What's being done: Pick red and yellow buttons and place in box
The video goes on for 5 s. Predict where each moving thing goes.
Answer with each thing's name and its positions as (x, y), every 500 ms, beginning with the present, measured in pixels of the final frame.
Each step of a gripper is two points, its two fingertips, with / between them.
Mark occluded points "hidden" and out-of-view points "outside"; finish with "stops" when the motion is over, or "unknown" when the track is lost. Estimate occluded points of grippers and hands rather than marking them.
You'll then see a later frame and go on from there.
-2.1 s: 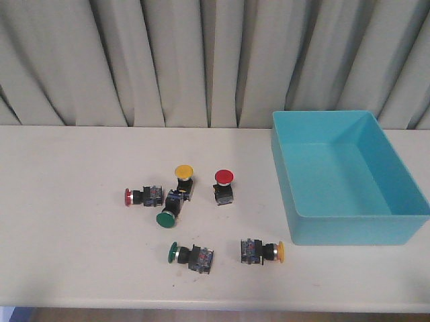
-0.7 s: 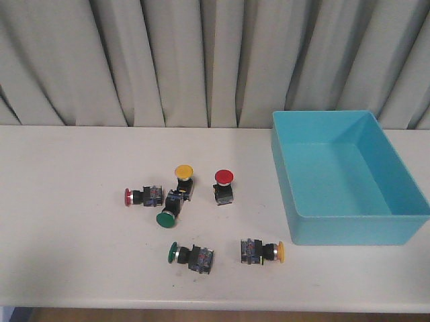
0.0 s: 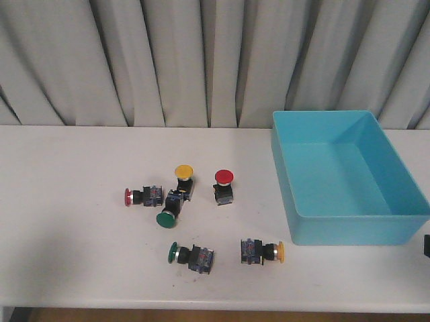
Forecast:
red push button: (224, 187) (224, 187) (224, 187) (224, 187) (224, 187) (224, 187) (224, 187) (226, 187) (209, 177) (184, 160) (195, 179)
robot's left gripper: outside outside (44, 215)/(74, 243) (138, 174)/(158, 199) (184, 171)/(199, 193) (211, 165)/(220, 187) (224, 179)/(233, 198) (225, 184)/(231, 197) (214, 153)/(224, 164) (179, 128)/(193, 138) (185, 193)/(194, 210)
robot's right gripper: outside (423, 235)/outside (421, 235)/outside (422, 240)/outside (422, 240)/outside (420, 240)/outside (420, 240)/outside (420, 240)/outside (420, 240)/outside (420, 240)/outside (405, 241)/outside

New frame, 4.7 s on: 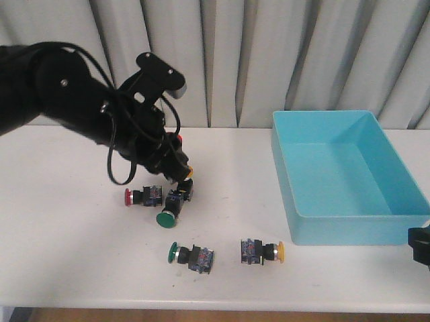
red push button: (175, 154) (205, 194) (219, 212) (220, 216) (220, 217) (239, 207) (272, 192) (329, 170) (354, 181) (347, 198) (345, 200)
robot's left gripper: (167, 148)/(181, 160) (207, 197)/(214, 217) (222, 200)/(225, 223) (223, 206)/(225, 231) (224, 207)/(225, 232) (224, 204)/(225, 236) (216, 185)/(221, 224) (202, 182)/(207, 221) (202, 187)/(207, 225) stops
robot's right gripper: (420, 240)/outside (369, 246)/(399, 237) (274, 259)/(283, 225) (226, 246)/(232, 211) (219, 243)/(223, 216) (219, 241)/(222, 221) (246, 238)/(250, 220) (356, 178)/(371, 174) (344, 199)/(358, 198) (340, 217)/(356, 216) (339, 184)/(362, 181)

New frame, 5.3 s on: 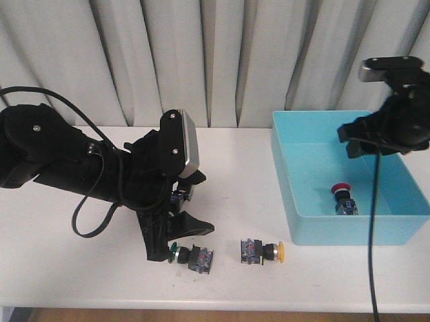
yellow push button: (185, 182) (185, 182) (185, 182) (185, 182) (185, 182) (182, 175) (167, 154) (162, 189) (205, 214) (215, 220) (214, 221)
robot's left gripper: (201, 186)/(207, 225) (199, 183)/(207, 220) (157, 165)/(181, 181) (170, 164)/(192, 177) (177, 172)/(197, 182) (183, 176)/(196, 182) (160, 137)/(176, 144) (157, 182)/(173, 192) (215, 200)/(221, 221) (224, 203)/(227, 228) (228, 208)/(226, 234)
robot's right gripper: (353, 154)/(379, 151) (389, 224)/(419, 218) (390, 224)/(420, 218) (389, 222)/(419, 217) (389, 222)/(419, 216) (389, 221)/(419, 215) (389, 221)/(419, 215) (389, 221)/(418, 215) (354, 232)/(383, 217) (257, 262)/(260, 223) (222, 249)/(223, 214)

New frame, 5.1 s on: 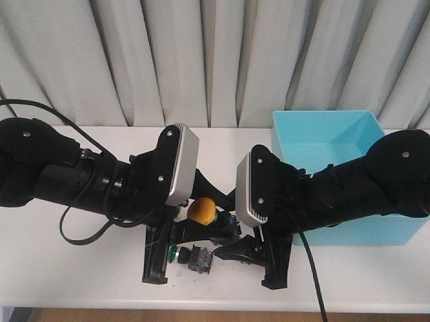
yellow push button: (214, 221) (215, 219) (216, 215) (327, 139) (331, 150) (314, 166) (312, 175) stops
robot's left gripper: (228, 208)/(226, 235) (228, 208)/(226, 234) (226, 193)/(225, 237) (194, 162)/(205, 198) (194, 172)/(205, 206) (194, 172)/(205, 206) (194, 172)/(205, 206) (194, 172)/(205, 206) (196, 176)/(206, 211) (199, 188)/(205, 205) (202, 196)/(202, 196)
robot's right gripper: (220, 248)/(222, 213) (220, 243)/(221, 222) (225, 238)/(226, 219) (322, 162)/(335, 155) (325, 170)/(338, 169) (310, 187)/(321, 186) (309, 173)/(329, 171) (319, 143)/(341, 139) (372, 225)/(399, 217) (394, 245)/(407, 241) (401, 248)/(401, 248)

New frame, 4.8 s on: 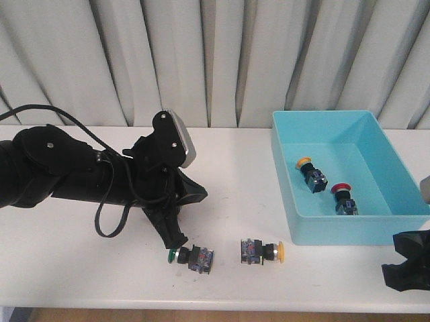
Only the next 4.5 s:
robot's left gripper: (202, 196)/(202, 196) (202, 196)/(202, 196) (154, 160)/(154, 160) outside outside outside outside stops
robot's right gripper: (401, 245)/(401, 245) (401, 252)/(402, 252) (401, 252)/(401, 252) (401, 252)/(401, 252) (401, 252)/(401, 252) (401, 252)/(401, 252) (401, 252)/(401, 252) (401, 252)/(401, 252) outside outside

